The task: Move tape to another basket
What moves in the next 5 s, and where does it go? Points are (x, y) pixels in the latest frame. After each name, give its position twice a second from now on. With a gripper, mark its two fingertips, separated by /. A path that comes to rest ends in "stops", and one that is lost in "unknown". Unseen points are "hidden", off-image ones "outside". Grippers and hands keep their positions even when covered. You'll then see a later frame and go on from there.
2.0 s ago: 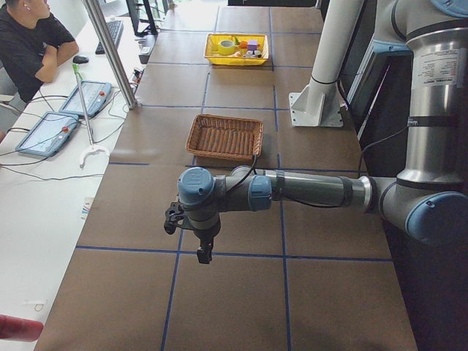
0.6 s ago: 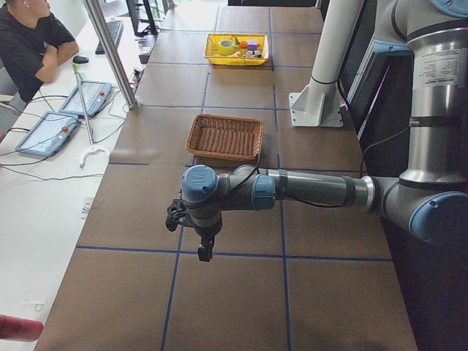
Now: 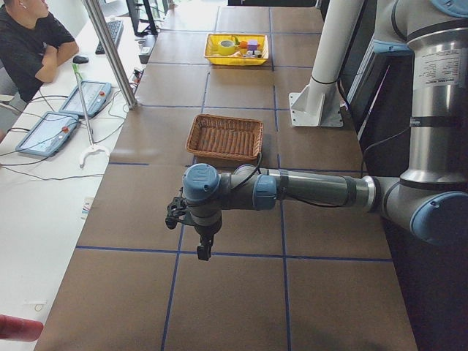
yellow tape roll: (227, 48) (227, 48) (227, 48) (227, 48) (227, 48) (227, 48) (226, 46) (224, 44) (225, 43) (227, 44) (236, 40)
robot's left gripper: (208, 255)/(215, 229) (204, 252)/(212, 226) (202, 249)/(209, 223) (200, 249)/(206, 223) (199, 247)/(205, 220) (198, 245)/(205, 219) (199, 240)/(205, 213) (192, 214)/(196, 189) (192, 154)/(194, 131) (206, 112)/(207, 92) (217, 84)/(216, 63)
robot's right gripper: (244, 6)/(242, 1) (242, 8)/(240, 3) (234, 16)/(232, 11) (224, 31)/(223, 25) (224, 42)/(223, 36) (226, 45)/(225, 41) (227, 47)/(226, 45) (226, 45)/(226, 44) (223, 40)/(223, 40) (229, 48)/(230, 48) (240, 50)/(241, 51)

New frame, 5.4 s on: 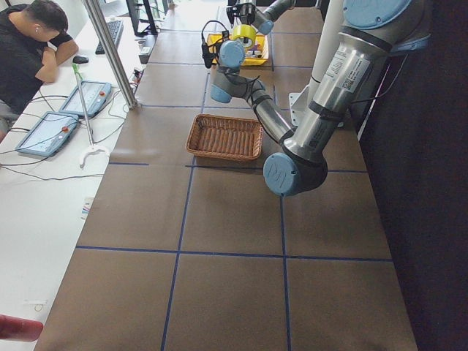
yellow tape roll: (244, 36) (248, 32) (252, 29) (255, 27) (257, 27) (257, 28) (257, 30) (245, 57) (235, 91) (232, 115) (232, 130)
robot's left gripper: (228, 62)/(225, 40) (248, 42)/(245, 20) (254, 34)/(250, 14) (254, 31)/(251, 11) (256, 29)/(253, 10) (255, 19)/(255, 19) (255, 22)/(255, 22) (245, 44)/(245, 44) (231, 83)/(231, 83) (229, 111)/(229, 110) (231, 124)/(231, 124)
robot's right gripper: (246, 45)/(247, 47) (251, 39)/(252, 42) (255, 37)/(256, 40) (260, 38)/(262, 41) (261, 38)/(263, 41) (259, 35)/(263, 44) (257, 30)/(263, 45) (247, 30)/(252, 44) (234, 30)/(238, 39) (225, 21)/(230, 28) (222, 17)/(226, 23)

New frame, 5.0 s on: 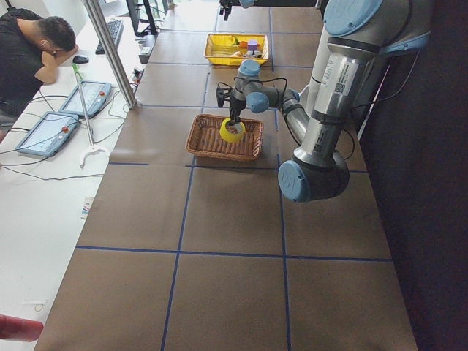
yellow tape roll: (233, 130) (230, 134) (227, 137) stops
robot's left gripper: (231, 124)/(231, 123) (229, 127)/(229, 127) (229, 130)/(228, 127) (221, 127)/(221, 117) (205, 139)/(208, 127) (189, 171)/(196, 157) (179, 223)/(188, 204) (183, 252)/(192, 226) (187, 256)/(195, 229) (191, 257)/(200, 229) (193, 256)/(201, 229)
robot's right gripper: (222, 17)/(226, 23) (223, 19)/(226, 24) (223, 20)/(227, 25) (220, 18)/(225, 23) (217, 17)/(220, 19) (214, 13)/(215, 11) outside outside (241, 4)/outside stops

